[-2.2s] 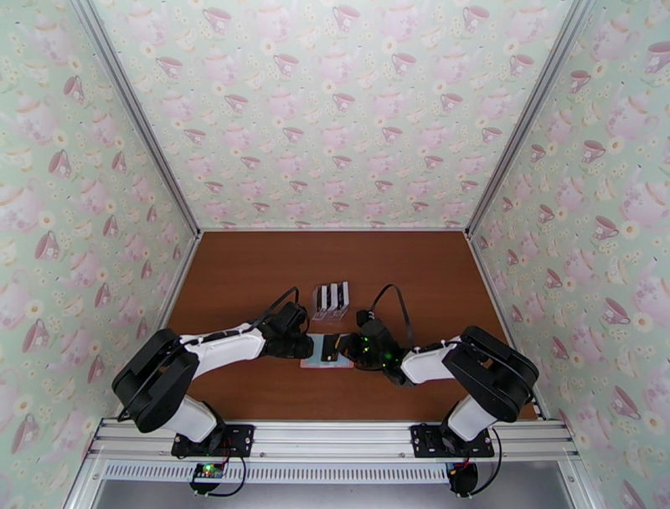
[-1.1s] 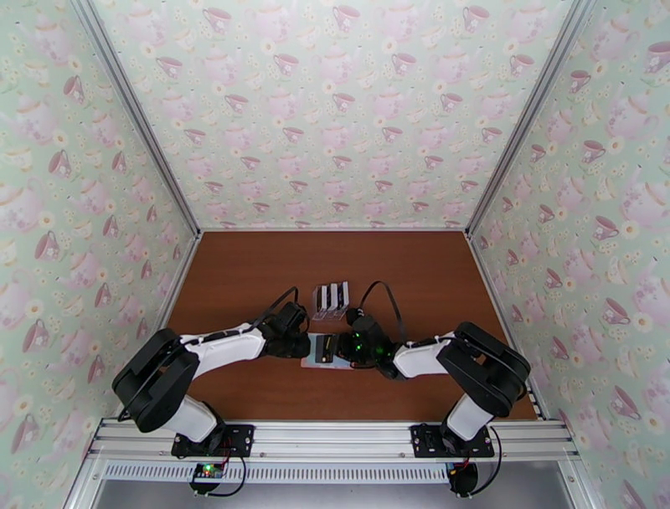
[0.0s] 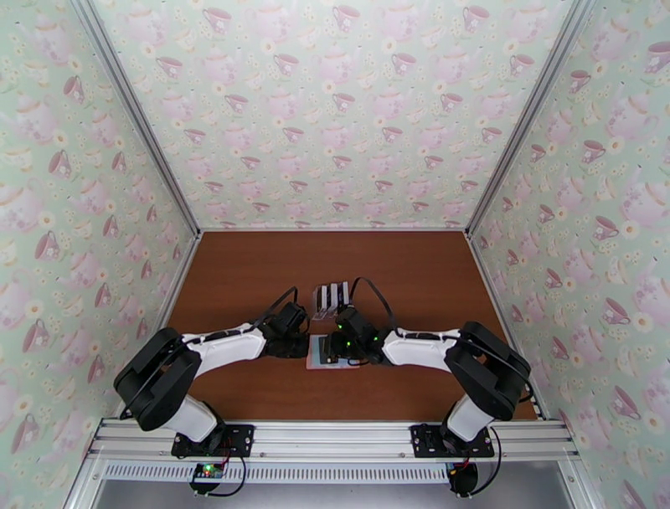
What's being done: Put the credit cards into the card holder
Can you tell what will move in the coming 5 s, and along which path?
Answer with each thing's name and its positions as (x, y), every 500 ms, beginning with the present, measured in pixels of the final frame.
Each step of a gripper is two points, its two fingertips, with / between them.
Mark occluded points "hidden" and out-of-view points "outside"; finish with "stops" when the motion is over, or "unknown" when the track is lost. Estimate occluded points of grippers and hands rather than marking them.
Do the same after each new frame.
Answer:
right gripper: (327, 344)/(332, 353) (323, 344)/(329, 353) (320, 341)/(326, 351) (322, 343)/(326, 352) (323, 346)/(326, 354) (321, 350)/(324, 357) (318, 350)/(321, 357) (318, 349)/(321, 356) (321, 344)/(323, 352) (341, 337)/(343, 345) (354, 342)/(356, 351)

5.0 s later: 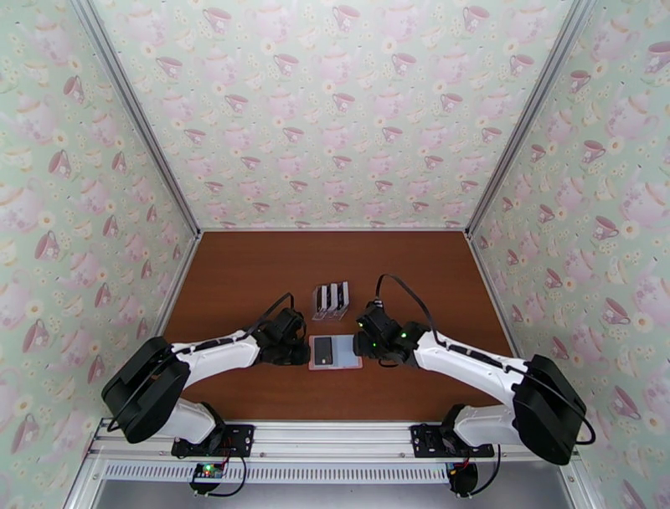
pink card holder: (335, 352) (335, 352) (335, 352) (334, 351) (329, 349) (322, 349) stops
left gripper: (308, 356)/(308, 350) (308, 356)/(308, 350) (308, 356)/(308, 350) (308, 356)/(308, 350) (308, 356)/(308, 350) (308, 356)/(308, 350) (308, 356)/(308, 350) (301, 355)/(301, 349) (291, 354)/(291, 348) (283, 351)/(283, 345) (281, 349)/(281, 342)
right gripper: (354, 342)/(356, 351) (357, 344)/(359, 352) (359, 345)/(361, 353) (357, 342)/(359, 351) (349, 336)/(351, 345) (333, 333)/(335, 341) (320, 335)/(321, 344) (314, 335)/(315, 344) (305, 335)/(308, 344) (297, 333)/(302, 342) (296, 333)/(303, 342)

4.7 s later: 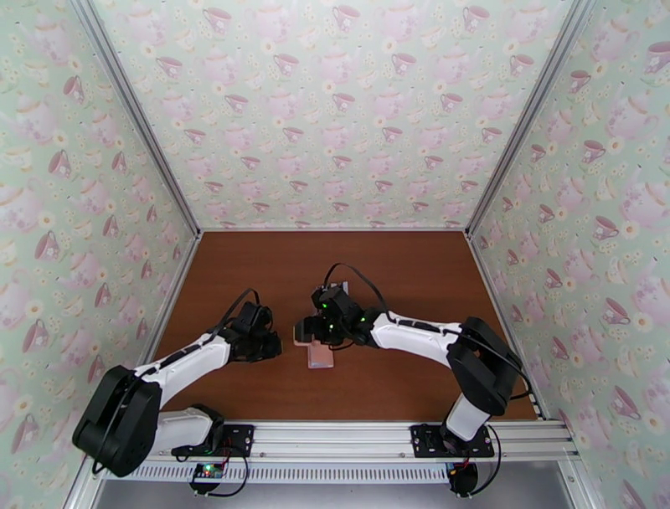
left gripper: (281, 350)/(281, 344) (282, 348)/(282, 341) (287, 345)/(288, 337) (295, 349)/(298, 339) (300, 351)/(304, 341) (302, 350)/(304, 344) (304, 349)/(304, 343) (305, 347)/(305, 342) (307, 345)/(307, 340) stops
right gripper: (294, 332)/(299, 341) (297, 334)/(305, 342) (308, 340)/(311, 348) (309, 343)/(312, 350) (309, 342)/(312, 349) (309, 337)/(314, 344) (321, 336)/(329, 345) (324, 341)/(336, 352) (321, 338)/(336, 352) (323, 334)/(337, 350) (321, 332)/(334, 347)

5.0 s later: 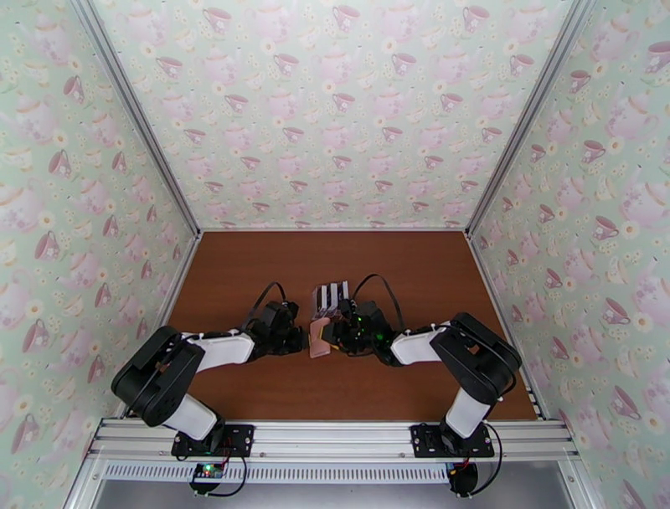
pink card holder: (320, 337) (320, 337) hidden hidden hidden hidden (325, 351) (327, 351) stops
left gripper: (309, 344)/(309, 337) (309, 344)/(309, 337) (300, 345)/(300, 338) (291, 346)/(291, 340) (284, 348)/(284, 342) (281, 349)/(281, 343) (283, 351)/(283, 345) (299, 350)/(299, 344) (314, 348)/(314, 341) (318, 344)/(318, 338) (318, 344)/(318, 337)
right gripper: (321, 332)/(334, 347) (325, 333)/(336, 347) (312, 335)/(320, 347) (300, 336)/(305, 347) (285, 339)/(288, 349) (277, 338)/(282, 349) (274, 334)/(282, 348) (299, 322)/(311, 353) (339, 327)/(342, 342) (347, 330)/(350, 340) (349, 334)/(353, 344)

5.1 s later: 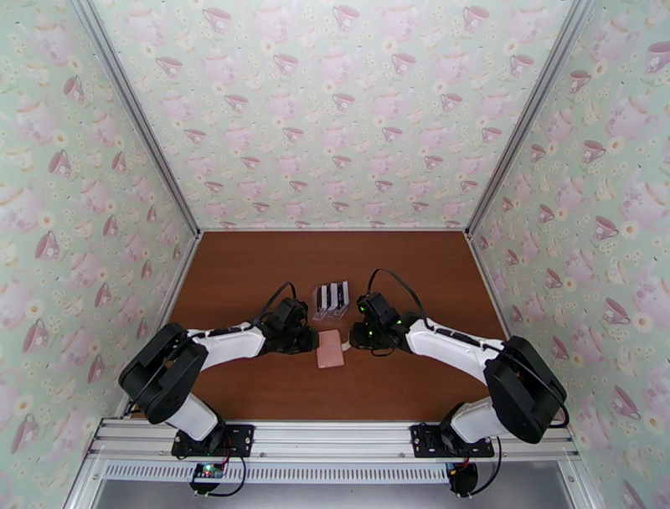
right gripper: (350, 335)/(353, 345) (350, 335)/(352, 345) (348, 335)/(350, 345) (345, 335)/(347, 345) (342, 336)/(344, 345) (332, 339)/(334, 348) (330, 338)/(332, 347) (330, 338)/(332, 347) (328, 339)/(332, 348) (326, 338)/(330, 348) (331, 327)/(334, 336)

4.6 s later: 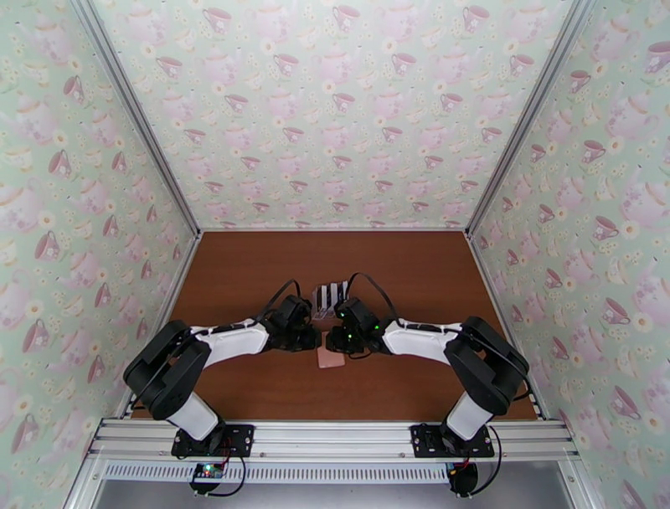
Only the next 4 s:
left gripper: (321, 341)/(321, 335) (315, 329)/(315, 322) (303, 315)/(303, 307) (271, 296)/(268, 287) (263, 296)/(260, 288) stops
right gripper: (326, 338)/(330, 348) (333, 323)/(336, 331) (350, 304)/(352, 313) (405, 275)/(403, 284) (410, 276)/(407, 284) (416, 276)/(412, 285) (416, 281)/(412, 289) (411, 286)/(407, 294) (408, 287)/(405, 295)

